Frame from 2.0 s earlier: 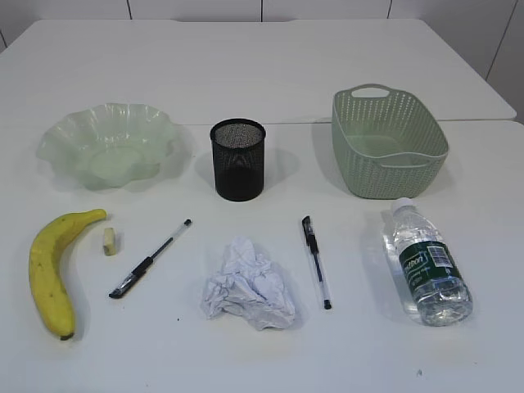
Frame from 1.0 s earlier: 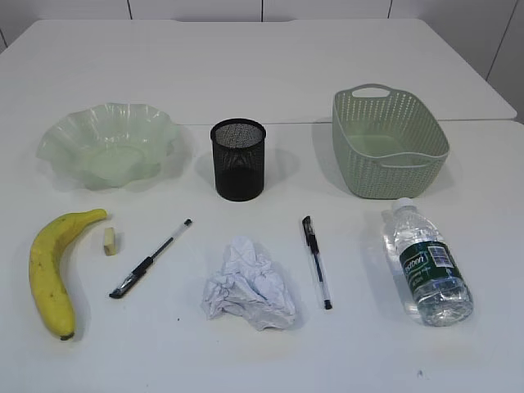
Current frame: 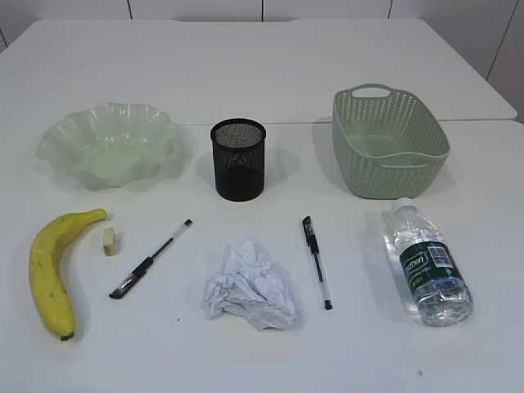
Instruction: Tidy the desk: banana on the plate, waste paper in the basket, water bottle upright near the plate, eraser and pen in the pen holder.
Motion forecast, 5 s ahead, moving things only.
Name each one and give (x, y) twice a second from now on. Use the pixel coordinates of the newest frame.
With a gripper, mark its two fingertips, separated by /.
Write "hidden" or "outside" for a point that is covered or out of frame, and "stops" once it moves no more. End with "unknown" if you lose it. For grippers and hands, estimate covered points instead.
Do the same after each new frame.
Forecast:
yellow banana: (51, 267) (51, 267) (51, 267) (51, 267) (51, 267) (51, 267) (51, 267) (51, 267) (49, 273) (38, 272) (38, 193)
robot's left gripper: outside outside outside outside outside/(5, 200) (25, 239)/(61, 233) (17, 249)/(66, 240) (27, 269)/(73, 262) (39, 272)/(63, 268) (30, 273)/(52, 270) (19, 202)/(43, 197)
robot's right gripper: outside outside outside outside outside (520, 213)/outside stops

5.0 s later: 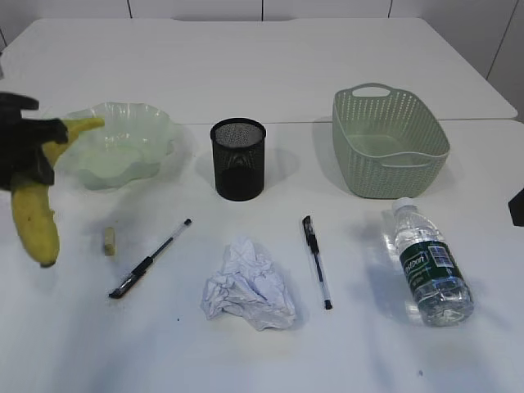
yellow banana: (38, 187) (95, 84) (104, 95) (110, 107) (114, 119) (118, 131) (115, 136) stops
robot's left gripper: (22, 192)/(46, 186) (80, 87)/(96, 75) (101, 99)/(112, 85) (107, 118)/(116, 105) (107, 133)/(116, 120) (104, 138)/(115, 122) (105, 136)/(116, 119) (84, 101)/(99, 84) (31, 91)/(56, 82) outside/(22, 116) outside
robot's right gripper: (522, 215)/outside (522, 216)/outside (517, 216)/outside (516, 216)/outside (515, 216)/outside (515, 216)/outside (515, 216)/outside (515, 216)/outside (521, 234)/outside outside (522, 245)/outside

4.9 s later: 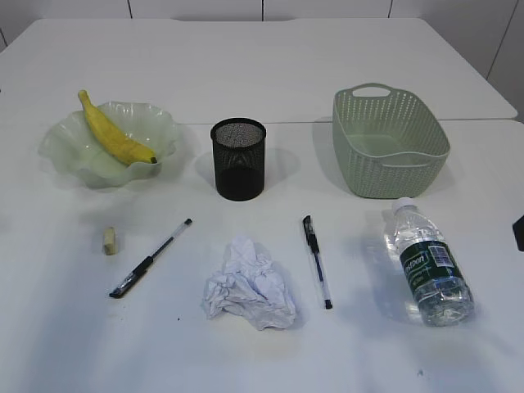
crumpled white paper: (249, 287) (249, 287) (249, 287) (249, 287) (249, 287) (249, 287) (249, 288) (252, 292) (255, 297) (258, 301) (268, 290)
robot's right gripper: outside (484, 252)/outside (393, 266)/(442, 248) (322, 259)/(366, 236) (303, 265)/(345, 239) (273, 245)/(312, 220) (255, 279)/(290, 251) (229, 284)/(266, 249) (226, 302)/(261, 268) (240, 302)/(255, 287) (253, 293)/(256, 289)

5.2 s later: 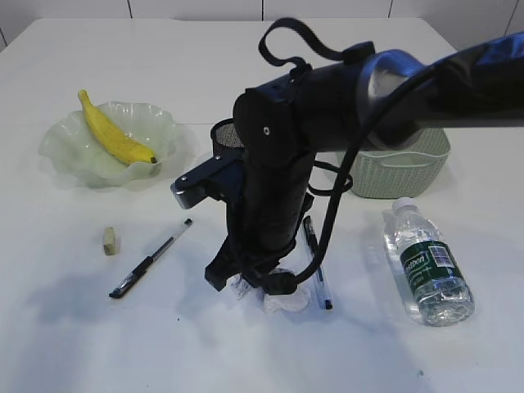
crumpled white paper: (272, 285) (321, 217) (370, 116) (387, 105) (375, 123) (377, 127) (367, 132) stops
robot's right gripper: (254, 279)/(257, 276) (306, 209)/(309, 206) (360, 107)/(364, 106) (383, 89)/(386, 88) (373, 109)/(378, 108) (374, 111)/(400, 108) (388, 120)/(416, 117) (403, 108)/(434, 103) (445, 139)/(479, 132) (438, 215)/(490, 206) (410, 212)/(459, 205)

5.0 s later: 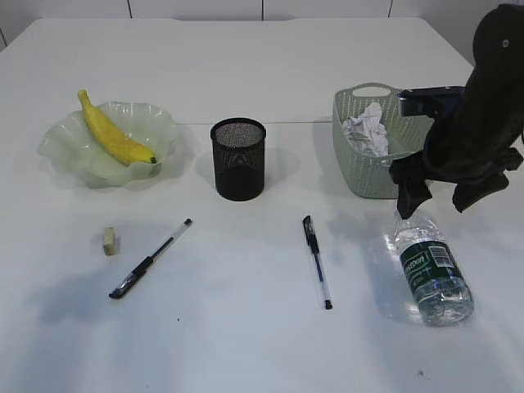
clear water bottle with green label: (430, 264) (430, 264) (430, 264) (430, 264) (433, 264) (439, 264) (457, 240) (490, 312) (426, 239) (365, 158) (284, 127)
robot's right gripper: (410, 212)/(459, 205) (398, 225)/(443, 219) (396, 239)/(439, 233) (393, 241)/(435, 236) (399, 244)/(430, 240) (406, 245)/(434, 241) (416, 207)/(447, 203) (455, 271)/(487, 264) (399, 228)/(423, 216) (346, 129)/(367, 118) (238, 81)/(258, 70)

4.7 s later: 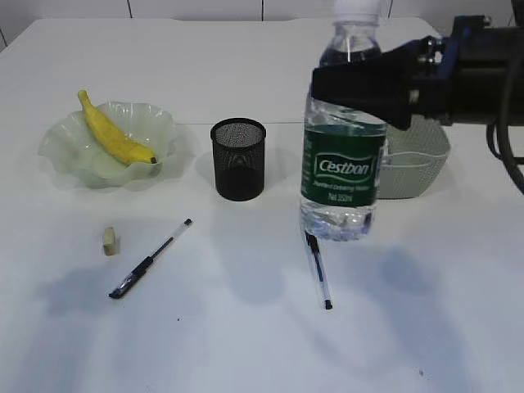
clear water bottle with green label: (344, 121) (237, 132) (237, 131) (242, 129) (245, 126) (245, 123) (218, 124) (183, 103) (137, 128) (118, 152) (109, 164)
robot's left gripper: outside outside outside outside/(10, 207) (12, 156)/(42, 160) (72, 154)/(90, 167) (92, 156)/(100, 183) (140, 167)/(146, 210) (154, 173)/(164, 217) (156, 174)/(164, 219) (157, 180)/(163, 210)
robot's right gripper: (319, 88)/(337, 80) (196, 94)/(218, 81) (198, 97)/(220, 83) (205, 96)/(228, 83) (210, 94)/(233, 81) (210, 91)/(233, 78) (184, 78)/(207, 66) (133, 54)/(160, 40) (78, 75)/(111, 56) (39, 121)/(76, 96) (43, 121)/(80, 95)

